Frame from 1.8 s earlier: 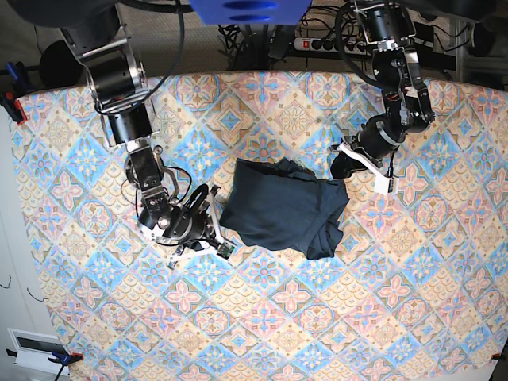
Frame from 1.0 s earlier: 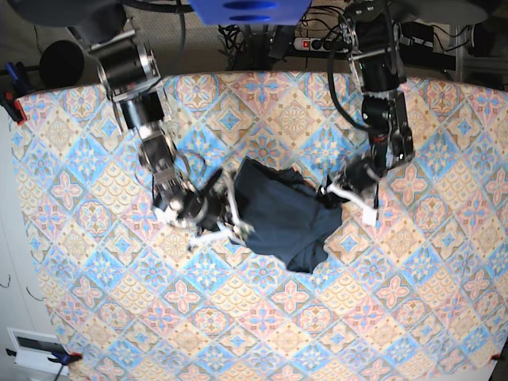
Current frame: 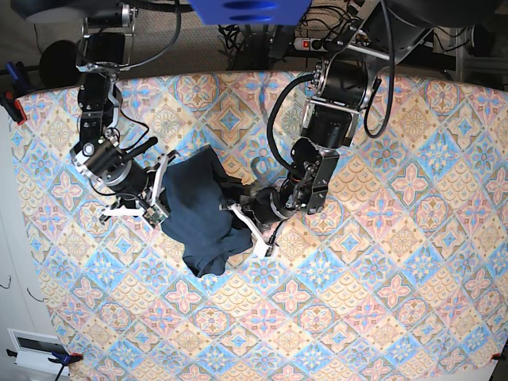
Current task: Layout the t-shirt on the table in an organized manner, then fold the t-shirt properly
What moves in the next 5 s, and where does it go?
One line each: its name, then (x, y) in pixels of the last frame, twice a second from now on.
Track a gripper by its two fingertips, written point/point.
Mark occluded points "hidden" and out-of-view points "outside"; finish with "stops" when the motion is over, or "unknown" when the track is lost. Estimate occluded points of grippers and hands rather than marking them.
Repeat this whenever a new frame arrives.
dark navy t-shirt: (204, 212) (208, 212) (210, 213) (210, 213) (210, 213) (210, 213) (182, 213) (156, 213) (151, 212) stops
robot's left gripper: (217, 217)/(216, 216) (316, 217)/(315, 217) (342, 205)/(341, 205) (341, 192)/(340, 192) (342, 173)/(341, 174) (342, 172)/(341, 172) (340, 173)/(339, 173) (340, 169)/(339, 169) (340, 167)/(339, 168) (340, 166)/(339, 166) (339, 161)/(339, 161)
robot's right gripper: (160, 205)/(160, 205) (200, 215)/(200, 215) (218, 182)/(218, 182) (230, 202)/(230, 203) (267, 203)/(267, 204) (262, 213)/(262, 213) (237, 223)/(237, 223) (191, 231)/(190, 231) (186, 243)/(186, 243) (186, 238)/(186, 238) (183, 249)/(183, 249)

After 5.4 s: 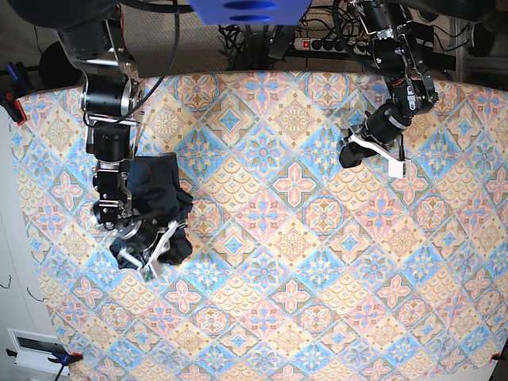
robot's right gripper: (178, 253)/(178, 253) (124, 243)/(124, 243) (123, 190)/(123, 190) (119, 195)/(119, 195) (129, 203)/(129, 203) (131, 227)/(131, 227) (146, 206)/(146, 206) (154, 204)/(154, 204) (153, 186)/(153, 186) (166, 177)/(166, 177) (148, 193)/(148, 193)

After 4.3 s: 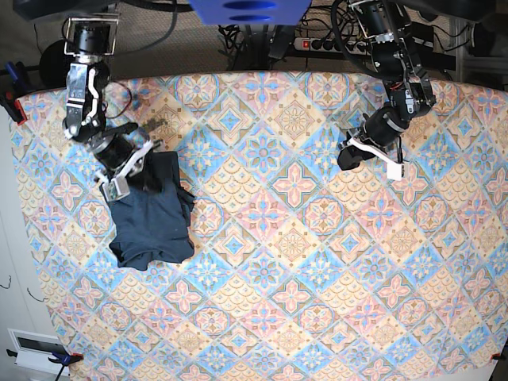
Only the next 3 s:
robot's left gripper: (341, 163)/(340, 163) (343, 167)/(342, 167) (355, 150)/(354, 150) (403, 76)/(402, 76) (402, 16)/(401, 16) (344, 5)/(343, 5) (312, 21)/(311, 21)
robot's right gripper: (159, 187)/(159, 187) (173, 167)/(173, 167) (112, 164)/(111, 164) (93, 88)/(93, 88) (101, 22)/(101, 22) (128, 16)/(128, 16) (163, 11)/(163, 11)

